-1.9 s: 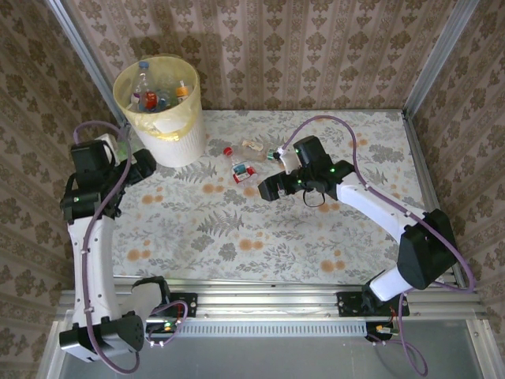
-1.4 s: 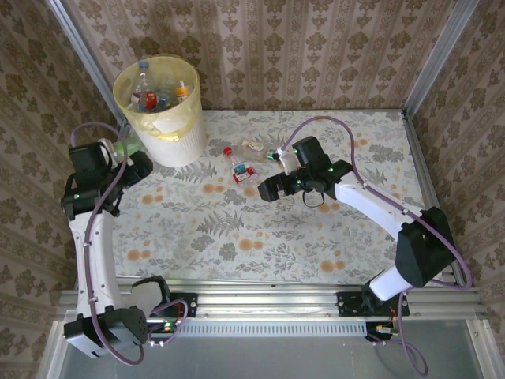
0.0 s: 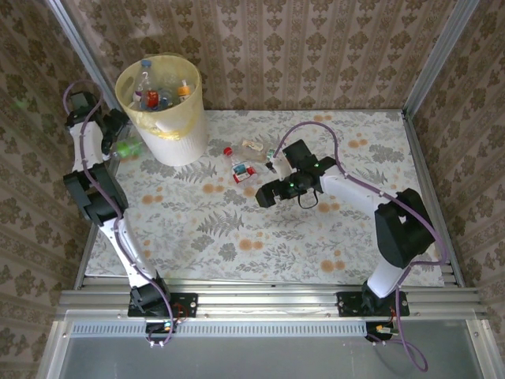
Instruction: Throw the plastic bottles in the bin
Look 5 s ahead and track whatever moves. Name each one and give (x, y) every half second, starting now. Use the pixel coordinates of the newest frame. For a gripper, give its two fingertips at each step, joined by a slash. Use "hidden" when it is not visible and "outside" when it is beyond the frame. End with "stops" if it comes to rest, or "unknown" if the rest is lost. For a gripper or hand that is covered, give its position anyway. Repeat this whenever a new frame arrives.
clear bottle with green label: (127, 148) (129, 148) (129, 148) (129, 148) hidden hidden hidden (116, 70) (146, 28) (172, 82) (179, 91)
robot's left gripper: (112, 144)/(125, 123) (122, 148)/(130, 124) (127, 151)/(132, 128) (130, 154)/(134, 135) (133, 156)/(136, 146) (134, 165)/(139, 154) (109, 158)/(117, 148) (120, 94)/(134, 90) (144, 46)/(157, 45) (142, 66)/(168, 56) (117, 54)/(151, 49)
robot's right gripper: (259, 201)/(279, 192) (259, 203)/(279, 195) (258, 204)/(278, 196) (258, 205)/(278, 198) (259, 207)/(279, 200) (260, 208)/(280, 200) (263, 202)/(283, 191) (269, 185)/(289, 167) (272, 184)/(293, 167) (274, 187)/(296, 171) (267, 182)/(291, 171)

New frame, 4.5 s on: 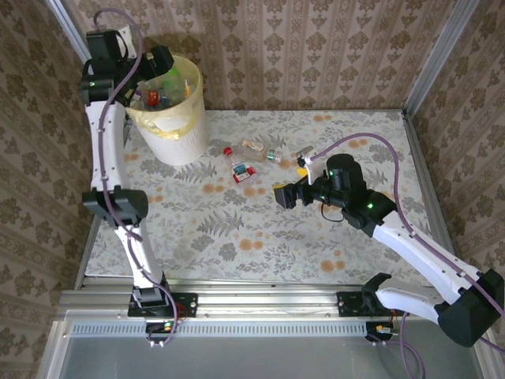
clear bottle with green label: (172, 82) (179, 91) stops
clear bottle with red cap: (240, 167) (240, 167) (240, 167) (240, 167) (239, 168) (238, 169) (245, 157) (252, 144) (252, 142) (252, 139) (246, 138)
robot's left gripper: (141, 66)/(167, 56) (118, 55)/(152, 49) (123, 100)/(157, 99) (115, 122)/(152, 123) (117, 125)/(153, 125) (123, 127)/(158, 126) (138, 130)/(168, 128) (198, 142)/(221, 143) (234, 146)/(251, 146) (243, 143)/(254, 143) (248, 143)/(252, 144)
robot's right gripper: (274, 187)/(296, 172) (267, 182)/(290, 171) (251, 180)/(273, 172) (245, 175)/(264, 169) (246, 177)/(262, 172) (249, 175)/(258, 174) (260, 185)/(267, 184) (266, 153)/(273, 152) (269, 149)/(274, 148) (264, 150)/(269, 149) (262, 152)/(269, 151)

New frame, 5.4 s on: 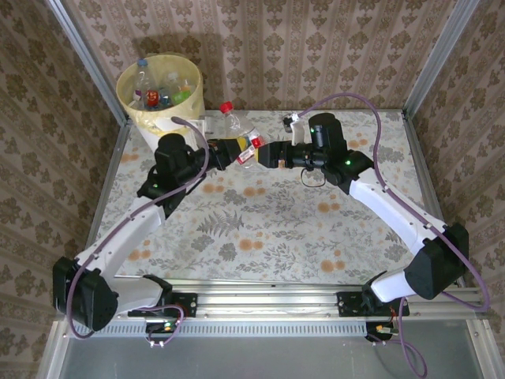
clear bottle with red cap: (242, 137) (171, 119) (145, 104) (152, 84) (157, 73) (158, 69) stops
robot's left gripper: (240, 140)/(243, 140) (164, 121)/(169, 121) (141, 122)/(148, 121) (117, 72)/(147, 69) (92, 79)/(132, 80) (110, 129)/(147, 130) (117, 137)/(151, 139) (119, 137)/(153, 139) (119, 133)/(152, 135) (122, 133)/(154, 134) (166, 142)/(192, 141)
robot's right gripper: (256, 153)/(271, 151) (261, 159)/(281, 153) (263, 164)/(284, 158) (264, 165)/(284, 160) (268, 167)/(290, 166) (273, 159)/(297, 154) (272, 157)/(294, 149) (267, 159)/(286, 152) (264, 162)/(280, 155) (267, 168)/(276, 164) (272, 173)/(280, 170)

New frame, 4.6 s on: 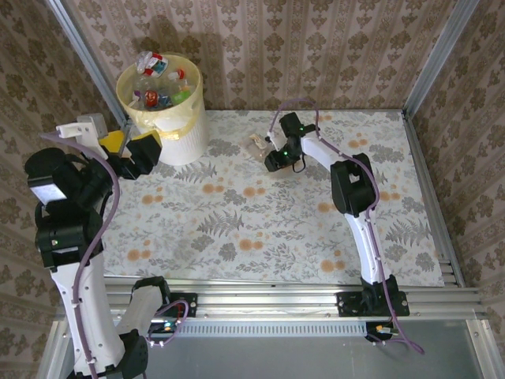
clear bottle with beige label: (258, 149) (263, 147) (250, 140) (249, 144) (243, 150) (218, 146) (145, 123) (139, 98) (143, 88) (155, 95) (155, 95)
robot's left gripper: (124, 132)/(155, 132) (182, 144)/(207, 143) (215, 147)/(234, 138) (227, 141)/(240, 131) (234, 138)/(241, 132) (214, 136)/(221, 131) (106, 108)/(122, 102) (106, 88)/(122, 83) (102, 49)/(129, 39) (63, 63)/(104, 56) (92, 116)/(128, 110)
robot's right gripper: (269, 168)/(277, 164) (272, 169)/(280, 166) (259, 165)/(267, 160) (256, 172)/(264, 166) (253, 176)/(260, 170) (246, 180)/(265, 166) (257, 182)/(278, 168) (261, 182)/(283, 169) (269, 182)/(291, 169) (276, 183)/(299, 171) (283, 182)/(306, 171)

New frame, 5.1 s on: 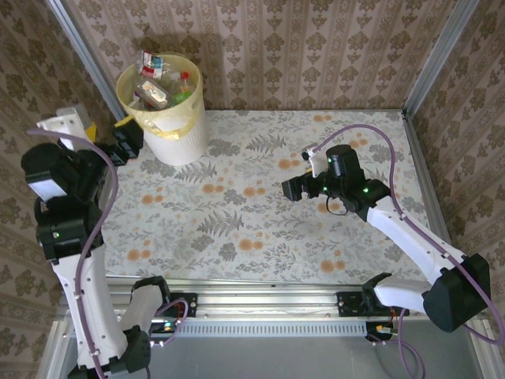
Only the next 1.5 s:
robot's left gripper: (96, 123)/(132, 117) (156, 176)/(187, 176) (138, 195)/(167, 191) (152, 174)/(180, 174)
robot's right gripper: (284, 183)/(308, 172) (317, 173)/(346, 169) (340, 182)/(369, 182) (343, 175)/(371, 177)

